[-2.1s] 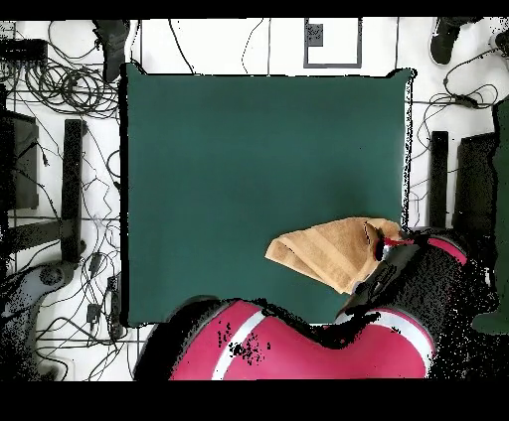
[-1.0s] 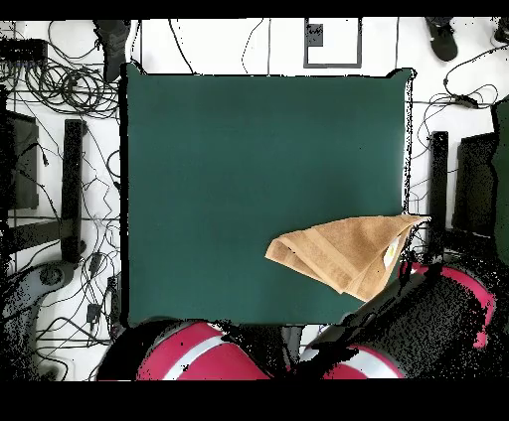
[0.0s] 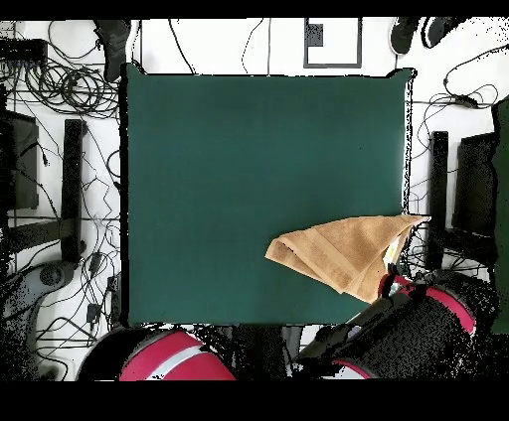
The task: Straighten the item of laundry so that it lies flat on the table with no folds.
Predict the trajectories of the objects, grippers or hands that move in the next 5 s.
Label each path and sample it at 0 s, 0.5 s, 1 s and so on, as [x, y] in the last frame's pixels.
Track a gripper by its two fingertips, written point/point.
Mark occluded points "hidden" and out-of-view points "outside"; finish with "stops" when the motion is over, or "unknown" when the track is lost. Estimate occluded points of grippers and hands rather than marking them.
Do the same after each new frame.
red and black gripper: [390, 265]/[383, 283] [387, 265]/[378, 283] [381, 266]/[371, 283] [373, 265]/[365, 281] [361, 264]/[355, 282] [357, 278]/[351, 294] [350, 281]/[345, 298] [342, 275]/[338, 292] [340, 272]/[337, 289] stops

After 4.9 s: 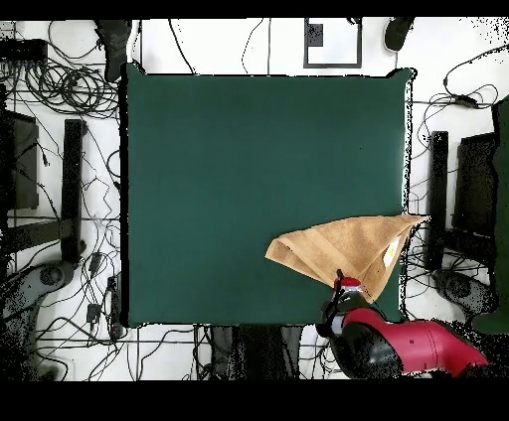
red and black gripper: [339, 269]/[336, 288] [342, 268]/[339, 286] [348, 265]/[346, 283] [350, 258]/[348, 277] [350, 255]/[348, 274] [350, 249]/[348, 268] [350, 247]/[348, 265] [363, 257]/[361, 275] [359, 256]/[356, 273] [361, 255]/[359, 272] [355, 263]/[356, 280]

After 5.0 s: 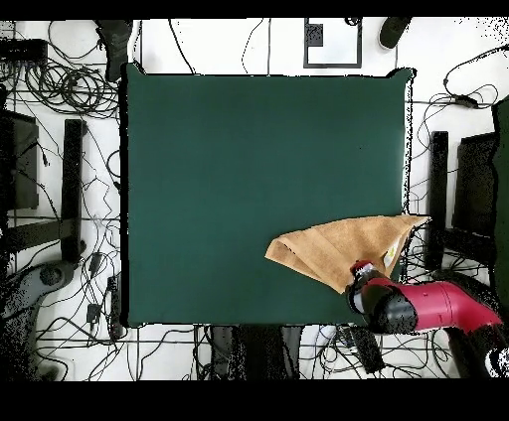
red and black gripper: [355, 263]/[356, 280] [354, 271]/[359, 286] [351, 270]/[357, 285] [349, 269]/[356, 284] stops

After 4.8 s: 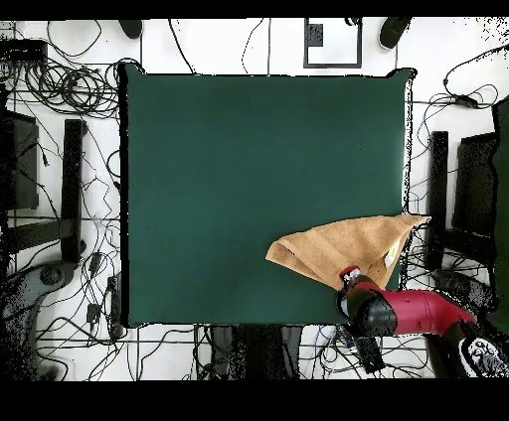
red and black gripper: [345, 269]/[351, 285] [350, 267]/[352, 284] [354, 268]/[355, 285] [354, 269]/[354, 285] [350, 269]/[351, 286] [347, 268]/[348, 284] [338, 265]/[340, 282] [330, 264]/[333, 280] [331, 267]/[333, 283] [356, 276]/[355, 292] [373, 281]/[370, 298]

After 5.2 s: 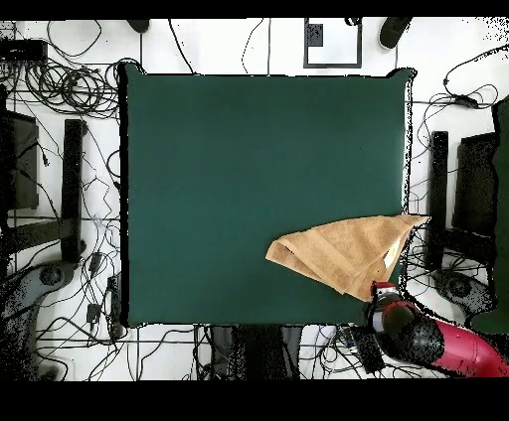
red and black gripper: [374, 281]/[371, 298] [381, 275]/[378, 292] [391, 272]/[388, 289] [397, 269]/[396, 287] [409, 262]/[406, 280] [419, 253]/[415, 273] [417, 244]/[412, 264] [396, 232]/[389, 256] [394, 232]/[387, 257] [392, 239]/[387, 263] [369, 235]/[366, 259]

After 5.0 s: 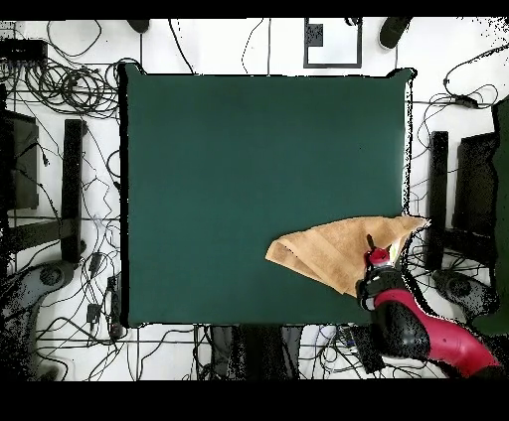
tan towel: [348, 253] [348, 253] [348, 253] [348, 253] [349, 254] [349, 255] [346, 256] [343, 255] [338, 252] [329, 245] [319, 240]
red and black gripper: [369, 235]/[366, 259] [358, 234]/[355, 257] [366, 237]/[363, 259] [366, 240]/[363, 256] [366, 241]/[364, 253] [366, 237]/[362, 247] [353, 230]/[349, 239] [342, 230]/[338, 238] [327, 228]/[325, 235] [295, 224]/[293, 231] [289, 216]/[289, 223]

